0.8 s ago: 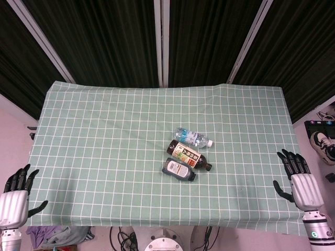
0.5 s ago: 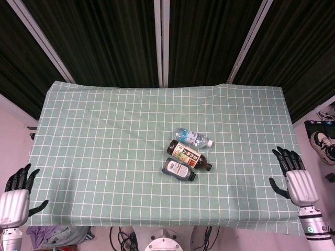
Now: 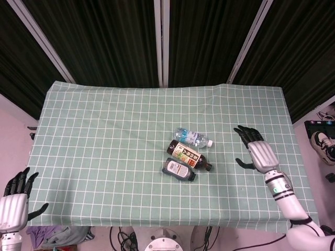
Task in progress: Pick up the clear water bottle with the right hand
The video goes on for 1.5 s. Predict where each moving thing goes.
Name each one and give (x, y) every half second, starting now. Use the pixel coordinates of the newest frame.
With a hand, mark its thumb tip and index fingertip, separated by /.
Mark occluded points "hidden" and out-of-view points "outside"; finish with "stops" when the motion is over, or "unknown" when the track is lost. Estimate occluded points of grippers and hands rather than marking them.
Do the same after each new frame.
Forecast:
clear water bottle: (192, 138) (192, 138) (190, 136) (187, 126)
left robot hand: (48, 204)/(38, 173) (46, 206)/(36, 175) (45, 206)/(35, 175) (42, 208)/(31, 177)
right robot hand: (237, 159)/(234, 129) (205, 148)/(200, 118) (193, 144)/(187, 119) (189, 134)/(183, 116)

